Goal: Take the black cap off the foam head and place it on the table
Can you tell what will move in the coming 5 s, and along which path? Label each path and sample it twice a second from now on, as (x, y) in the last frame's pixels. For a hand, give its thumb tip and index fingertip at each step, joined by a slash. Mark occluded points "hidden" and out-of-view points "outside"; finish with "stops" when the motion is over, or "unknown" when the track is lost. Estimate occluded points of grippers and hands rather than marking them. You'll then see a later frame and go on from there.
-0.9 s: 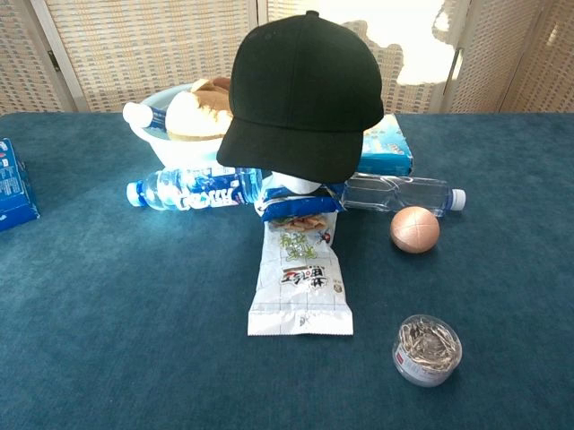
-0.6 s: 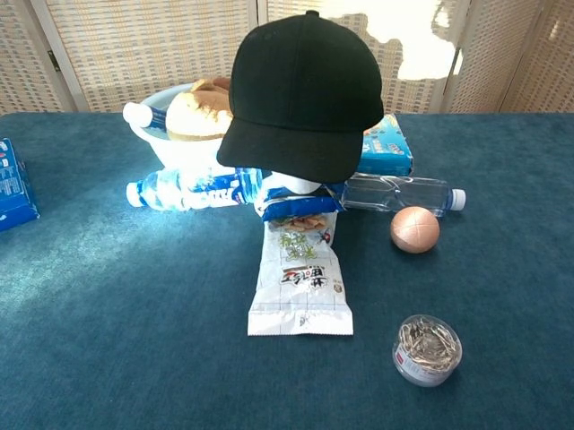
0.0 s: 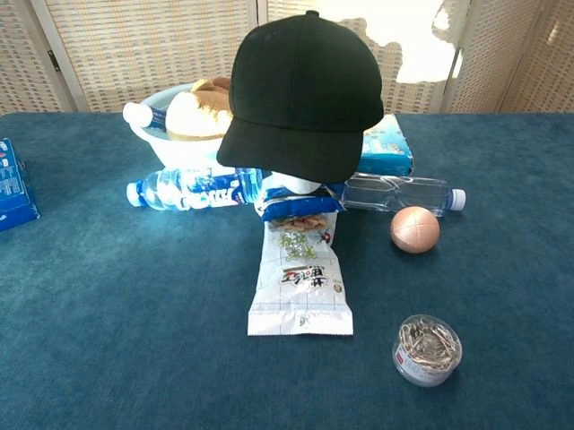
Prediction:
black baseball cap: (302, 97) (302, 97) (302, 97) (302, 97) (302, 97) (303, 96) (303, 85) (301, 62) (298, 47) (278, 33) (201, 17)
left robot hand: outside (66, 190)/(125, 123) (163, 187)/(212, 137) (227, 177)/(275, 123) (262, 181)/(309, 127) (280, 172)/(312, 131) (288, 154)/(309, 127) (288, 109)/(302, 94) (287, 42)/(295, 37) (287, 0)/(291, 0) outside

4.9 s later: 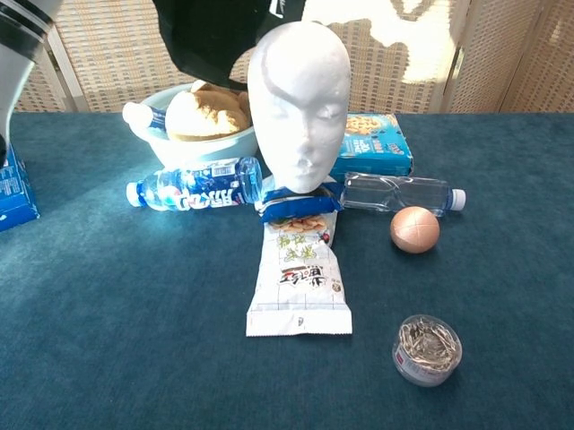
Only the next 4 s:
black baseball cap: (226, 16) (103, 20) (52, 67) (57, 131) (71, 155) (76, 169) (71, 194) (70, 204) (70, 204)
left robot hand: outside outside outside (26, 113)/(38, 95) (67, 161)/(73, 145) (95, 231)/(126, 178) (71, 269)/(131, 177) outside outside

